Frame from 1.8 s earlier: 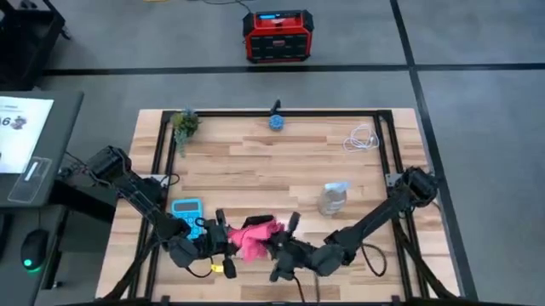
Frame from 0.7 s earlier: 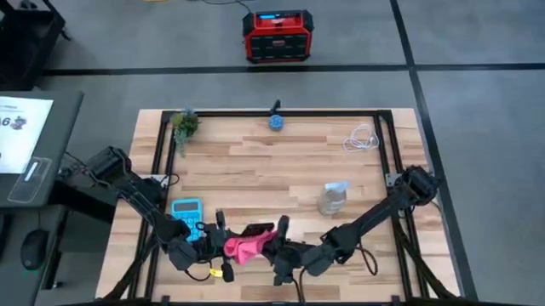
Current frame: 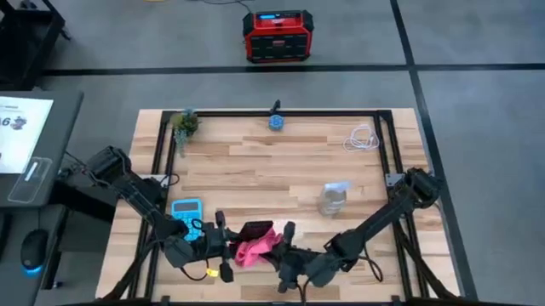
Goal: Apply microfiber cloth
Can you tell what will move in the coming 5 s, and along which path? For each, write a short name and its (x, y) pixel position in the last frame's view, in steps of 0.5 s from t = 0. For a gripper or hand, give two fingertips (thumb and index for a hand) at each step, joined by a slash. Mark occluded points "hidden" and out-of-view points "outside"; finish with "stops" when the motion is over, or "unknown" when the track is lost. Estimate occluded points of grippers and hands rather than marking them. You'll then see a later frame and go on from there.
pink microfiber cloth: (255, 247) (267, 234) (272, 232) (262, 237) (251, 242) (249, 245) (249, 245) (250, 242) (253, 233) (251, 237) (250, 241)
right gripper: (260, 252)/(258, 255) (271, 240)/(269, 243) (272, 241)/(271, 245) (263, 238)/(262, 243) (253, 235)/(253, 241) (251, 238)/(251, 243) (252, 237)/(252, 242) (253, 235)/(253, 240) (256, 225)/(256, 231) (254, 228)/(254, 233) (252, 230)/(252, 235)

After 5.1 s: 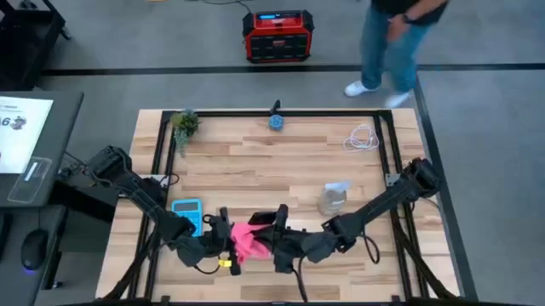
pink microfiber cloth: (250, 241) (255, 243) (264, 243) (272, 245) (275, 248) (277, 246) stops
black smartphone: (260, 224) (260, 226) (256, 227) (248, 228) (242, 235) (247, 249) (250, 260) (251, 261) (251, 260) (254, 255) (258, 247)
left gripper: (255, 229)/(255, 235) (255, 231)/(255, 236) (252, 231)/(253, 236) (246, 232)/(248, 237) (241, 238)/(242, 244) (243, 250)/(243, 255) (247, 259)/(246, 264) (247, 259)/(246, 265) (246, 257)/(246, 263) (249, 252)/(248, 258) (254, 245)/(252, 251)
right gripper: (251, 230)/(252, 235) (258, 233)/(258, 238) (267, 236)/(267, 240) (270, 239)/(270, 244) (267, 245)/(269, 250) (270, 247)/(271, 257) (271, 247)/(269, 261) (273, 249)/(269, 262) (274, 250)/(268, 261) (272, 249)/(268, 258) (269, 246)/(267, 253)
passerby's hand: (389, 31)/(390, 39) (304, 62)/(307, 69) (212, 71)/(217, 76) (113, 65)/(122, 71) (17, 74)/(28, 81) outside outside outside outside outside outside

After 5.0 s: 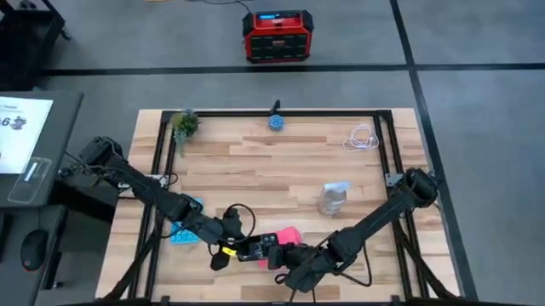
black smartphone: (258, 247) (261, 258) (270, 266) (277, 261) (274, 252) (272, 243) (272, 241) (274, 242) (272, 238) (261, 239) (273, 232)
left gripper: (254, 245)/(252, 251) (257, 252)/(255, 258) (271, 253)/(261, 265) (261, 224)/(258, 241) (267, 227)/(266, 244) (273, 230)/(274, 248) (278, 233)/(280, 247) (280, 236)/(282, 244) (275, 237)/(276, 241) (262, 244)/(262, 248) (275, 238)/(274, 243)
right gripper: (269, 246)/(267, 253) (273, 258)/(272, 264) (277, 263)/(275, 269) (279, 262)/(278, 268) (275, 252)/(275, 257) (271, 242)/(272, 247) (271, 240)/(273, 245) (275, 242)/(277, 248) (286, 240)/(287, 250) (285, 244)/(287, 252) (291, 236)/(292, 255)

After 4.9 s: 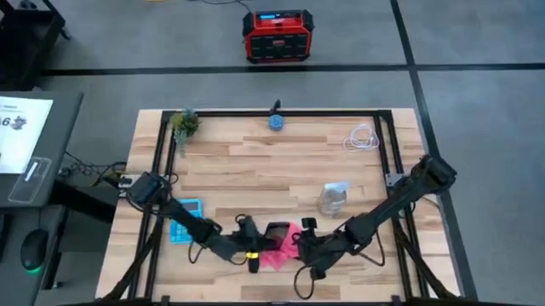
pink microfiber cloth: (280, 246) (272, 229) (262, 220) (264, 221) (264, 215) (264, 207) (261, 201) (261, 204) stops
black smartphone: (275, 235) (265, 220) (256, 218) (260, 218) (259, 210) (258, 200) (258, 198) (257, 202) stops
clear spray bottle: (333, 199) (333, 199) (333, 199) (333, 199) (323, 206) (312, 215) (302, 221) (301, 220) (295, 222) (294, 222) (296, 230)
left gripper: (277, 241)/(277, 247) (267, 227)/(266, 232) (258, 224)/(258, 229) (263, 224)/(262, 229) (262, 216)/(263, 221) (260, 207)/(262, 210) (260, 205)/(262, 208) (258, 209)/(261, 212) stops
right gripper: (292, 236)/(293, 257) (292, 236)/(292, 250) (303, 234)/(305, 248) (343, 183)/(340, 199) (339, 186)/(335, 199) (324, 201)/(320, 212) (311, 211)/(307, 226) (318, 217)/(315, 235) (308, 213)/(306, 234) (297, 211)/(292, 228) (298, 220)/(291, 234)

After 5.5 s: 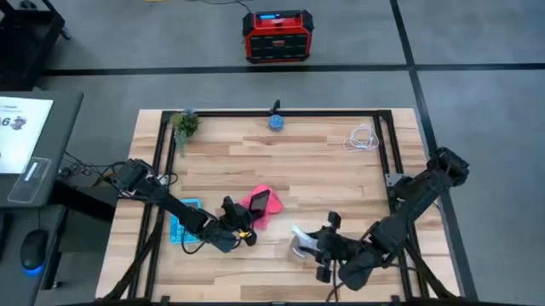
clear spray bottle: (302, 243) (293, 235) (292, 235) (292, 235) (292, 235) (292, 235) (291, 236) (291, 240) (292, 244) stops
right gripper: (305, 234)/(298, 247) (304, 231)/(300, 250) (316, 244)/(321, 265) (309, 222)/(315, 242) (297, 224)/(307, 242) (290, 222)/(303, 244) (287, 221)/(298, 249) (290, 225)/(301, 252) (293, 229)/(305, 255) (287, 226)/(299, 254) (284, 227)/(292, 257)

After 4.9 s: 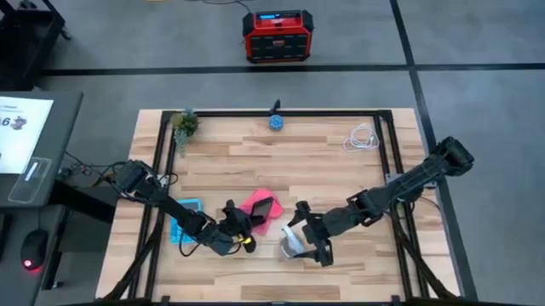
black smartphone: (261, 211) (259, 207) (259, 207) (259, 207) (264, 208) (269, 212) (269, 213) (260, 200) stops
clear spray bottle: (292, 244) (292, 244) (292, 244) (293, 244) (293, 244) (293, 242) (293, 239) (301, 220) (313, 210) (323, 200) (324, 197)
left gripper: (261, 218)/(264, 221) (261, 214)/(263, 218) (261, 214)/(263, 218) (263, 213)/(265, 218) (269, 213)/(271, 218) (272, 217)/(273, 221) (271, 218)/(272, 222) (257, 204)/(261, 208) stops
right gripper: (285, 226)/(293, 257) (278, 232)/(287, 259) (275, 234)/(284, 260) (277, 234)/(284, 258) (277, 235)/(284, 258) (278, 233)/(283, 253) (280, 232)/(284, 250) (291, 213)/(294, 231) (303, 203)/(305, 221) (313, 191)/(313, 209) (317, 186)/(318, 205)

